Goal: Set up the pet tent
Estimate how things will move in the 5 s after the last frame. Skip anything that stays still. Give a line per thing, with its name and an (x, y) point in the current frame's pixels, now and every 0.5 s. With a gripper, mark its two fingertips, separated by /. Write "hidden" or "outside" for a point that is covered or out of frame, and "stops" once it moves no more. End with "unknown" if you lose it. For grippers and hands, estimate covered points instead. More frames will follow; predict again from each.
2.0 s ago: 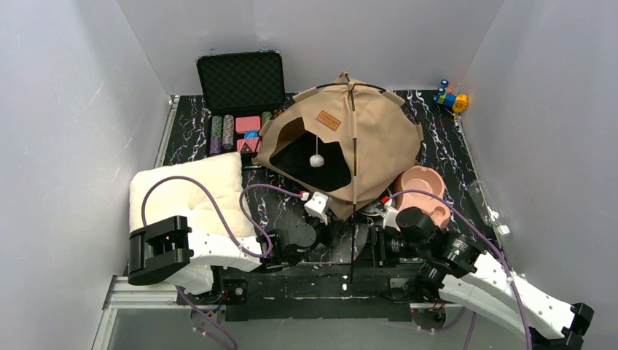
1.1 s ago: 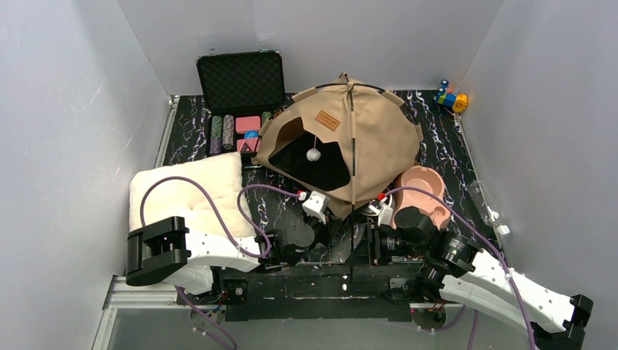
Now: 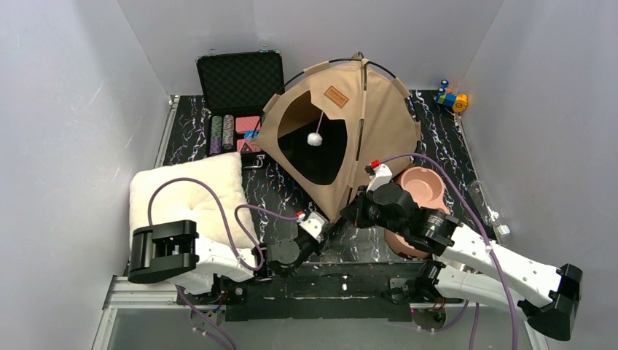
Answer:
robot's left gripper: (334, 225)/(334, 225) (337, 222)/(337, 222) (339, 221)/(339, 221) (339, 220)/(339, 220) (339, 219)/(339, 219) (337, 220)/(337, 220) (334, 221)/(334, 221) (331, 223)/(331, 223) (328, 224)/(328, 224) (326, 224)/(326, 224) (318, 226)/(318, 226)
robot's right gripper: (343, 209)/(343, 209) (345, 200)/(345, 200) (343, 197)/(343, 197) (342, 195)/(342, 195) (343, 193)/(343, 193) (341, 193)/(342, 193) (339, 196)/(339, 196) (335, 198)/(335, 198) (332, 200)/(332, 200) (328, 200)/(328, 200) (317, 205)/(317, 205)

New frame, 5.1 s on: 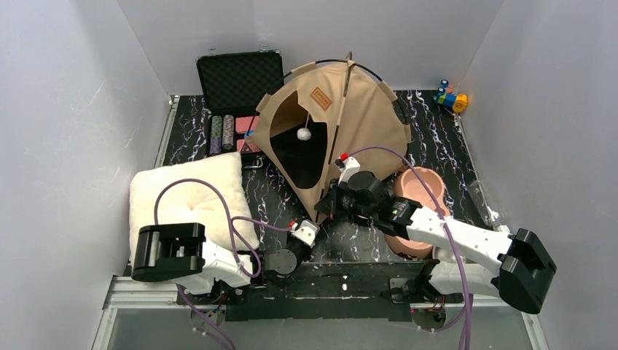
tan fabric pet tent: (331, 133) (329, 134) (332, 130) (338, 121) (349, 108) (354, 112) (357, 129) (359, 126) (359, 124) stops
robot's left gripper: (318, 226)/(318, 226) (314, 224)/(321, 229) (288, 198)/(307, 208) (289, 184)/(314, 195) (275, 168)/(301, 178) (258, 164)/(286, 177) (246, 164)/(275, 177) (250, 167)/(278, 180) (251, 167)/(278, 180) (251, 167)/(278, 180) (244, 174)/(271, 181)
robot's right gripper: (317, 205)/(317, 205) (316, 208)/(317, 208) (323, 205)/(323, 205) (342, 191)/(342, 191) (367, 178)/(367, 178) (368, 168)/(385, 166) (372, 186)/(394, 185) (354, 213)/(371, 207) (358, 211)/(365, 207) (360, 204)/(369, 199) (359, 201)/(366, 197)

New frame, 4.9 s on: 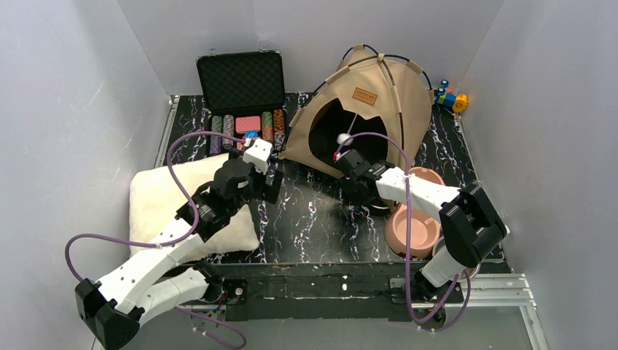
tan fabric pet tent: (363, 121) (359, 124) (351, 132) stops
steel bowl: (380, 197) (377, 196) (334, 210) (367, 204) (406, 197) (435, 191) (432, 187) (432, 186) (434, 186) (437, 186) (441, 187)
robot's left gripper: (251, 168)/(279, 181) (228, 182)/(256, 185) (209, 190)/(237, 192) (217, 194)/(232, 196) (219, 192)/(234, 193) (220, 188)/(236, 189) (217, 187)/(236, 189) (214, 192)/(235, 195) stops
robot's right gripper: (358, 203)/(370, 196) (359, 202)/(359, 202) (334, 204)/(334, 204) (348, 181)/(348, 181) (422, 187)/(422, 187) (430, 168)/(430, 168) (420, 174)/(422, 175) (412, 168)/(432, 171) (401, 169)/(413, 170) (397, 174)/(412, 177) (403, 173)/(420, 180)

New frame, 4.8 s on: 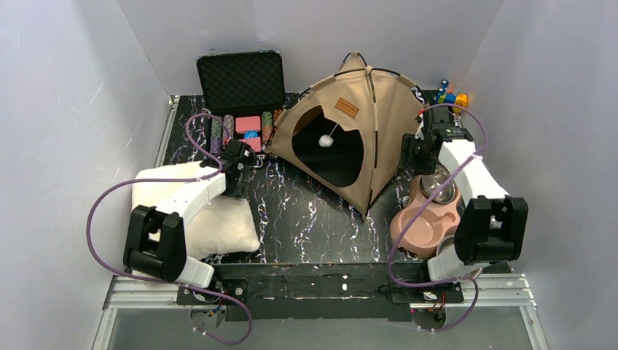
tan fabric pet tent: (351, 132) (351, 132) (351, 132) (351, 132) (351, 132) (361, 129) (368, 126) stops
white fluffy cushion: (193, 213) (193, 213) (193, 213) (211, 205) (255, 212) (279, 223) (294, 229) (294, 229) (293, 229) (298, 217) (322, 200)
steel bowl: (438, 186) (445, 188) (449, 190) (449, 191) (449, 191) (449, 191) (449, 191) hidden (449, 191) stops
robot's left gripper: (216, 193)/(233, 196) (217, 193)/(234, 196) (215, 193)/(234, 196) (229, 192)/(229, 192) (292, 202)/(292, 202) (311, 203)/(329, 210) (252, 176)/(279, 178) (237, 204)/(262, 199) (254, 208)/(260, 207) (275, 193)/(275, 193) (321, 184)/(321, 184)
robot's right gripper: (397, 169)/(414, 173) (405, 179)/(420, 187) (409, 163)/(425, 171) (410, 160)/(425, 167) (375, 169)/(394, 167) (362, 178)/(379, 180) (383, 158)/(404, 162) (353, 212)/(371, 220) (329, 228)/(343, 234) (333, 211)/(333, 211) (352, 200)/(352, 200)

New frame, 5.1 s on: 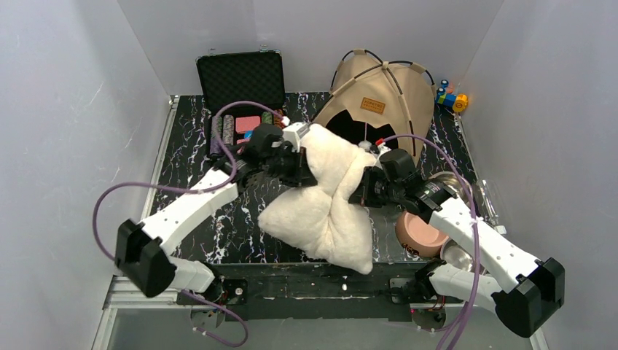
tan fabric pet tent: (370, 126) (370, 125) (373, 124) (371, 120) (372, 116) (372, 113) (373, 118) (373, 123) (373, 124) (374, 123) (375, 119)
white fluffy cushion: (325, 198) (339, 194) (337, 186) (338, 180) (345, 173) (352, 168) (352, 174) (353, 182) (354, 184) (357, 178) (362, 164)
robot's left gripper: (317, 184)/(317, 184) (345, 177)/(345, 177) (335, 166)/(335, 166) (333, 163)/(333, 163) (333, 160)/(333, 160) (336, 156)/(336, 156) (320, 155)/(341, 161) (298, 172)/(321, 181) (290, 190)/(310, 197) (315, 198)/(315, 198) (335, 155)/(335, 155)
robot's right gripper: (349, 200)/(349, 200) (362, 198)/(362, 198) (362, 185)/(362, 185) (356, 173)/(356, 173) (362, 162)/(362, 162) (369, 153)/(369, 153) (369, 160)/(389, 159) (376, 174)/(400, 175) (383, 201)/(407, 207) (387, 202)/(387, 202) (382, 162)/(382, 162)

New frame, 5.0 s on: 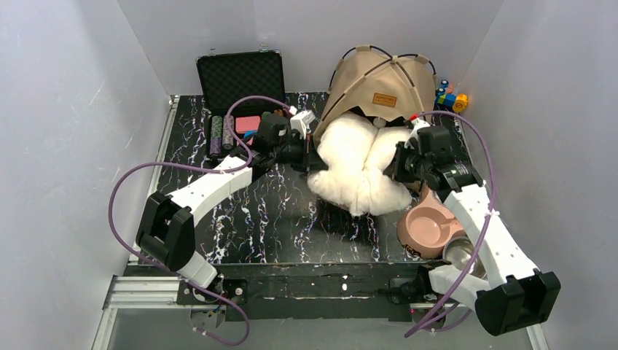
white fluffy cushion: (362, 164) (363, 159) (363, 157) (362, 156) (365, 149) (368, 139) (368, 138) (364, 145) (358, 150) stops
robot's left gripper: (329, 169)/(329, 169) (338, 155)/(338, 155) (323, 144)/(343, 147) (300, 157)/(323, 164) (318, 162)/(323, 163) (338, 136)/(338, 136) (345, 141)/(345, 141) (333, 145)/(355, 152) (318, 138)/(342, 147) (291, 145)/(316, 151) (255, 154)/(280, 158)
robot's right gripper: (384, 172)/(384, 172) (383, 156)/(383, 156) (376, 151)/(394, 153) (388, 174)/(411, 177) (396, 191)/(399, 192) (394, 158)/(394, 158) (393, 147)/(393, 147) (377, 154)/(395, 158) (372, 161)/(392, 164) (357, 172)/(375, 172) (334, 160)/(345, 159)

